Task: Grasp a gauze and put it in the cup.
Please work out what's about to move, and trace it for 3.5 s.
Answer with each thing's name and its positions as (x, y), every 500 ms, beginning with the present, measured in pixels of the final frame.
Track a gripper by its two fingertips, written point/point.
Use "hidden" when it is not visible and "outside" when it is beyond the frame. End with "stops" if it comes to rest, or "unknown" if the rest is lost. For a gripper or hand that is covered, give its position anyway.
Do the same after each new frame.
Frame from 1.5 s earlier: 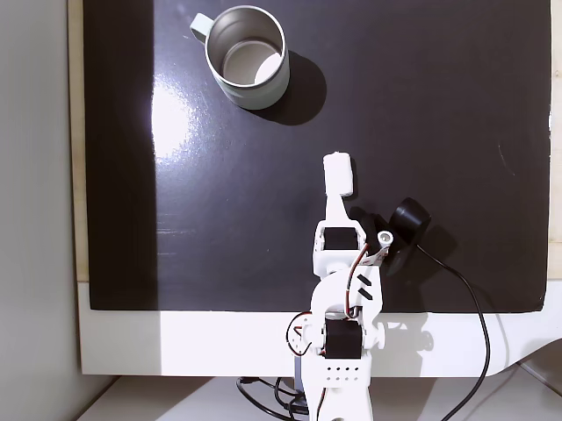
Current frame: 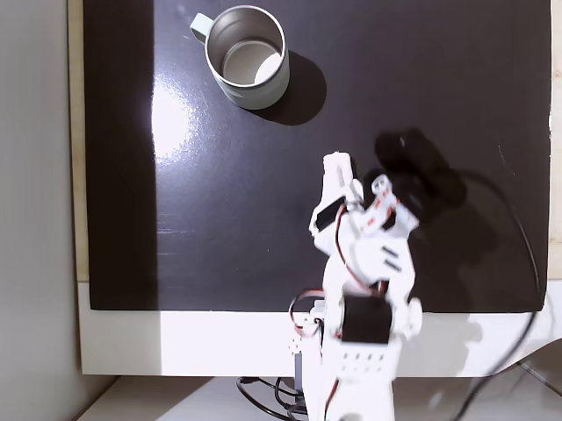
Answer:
gripper: (342, 173)/(356, 163) (357, 176)/(368, 149) (352, 173)/(361, 147) (344, 169)/(350, 154) (332, 164)/(334, 159) (280, 120)/(282, 113) (252, 53)/(257, 47) (236, 31)/(241, 26)

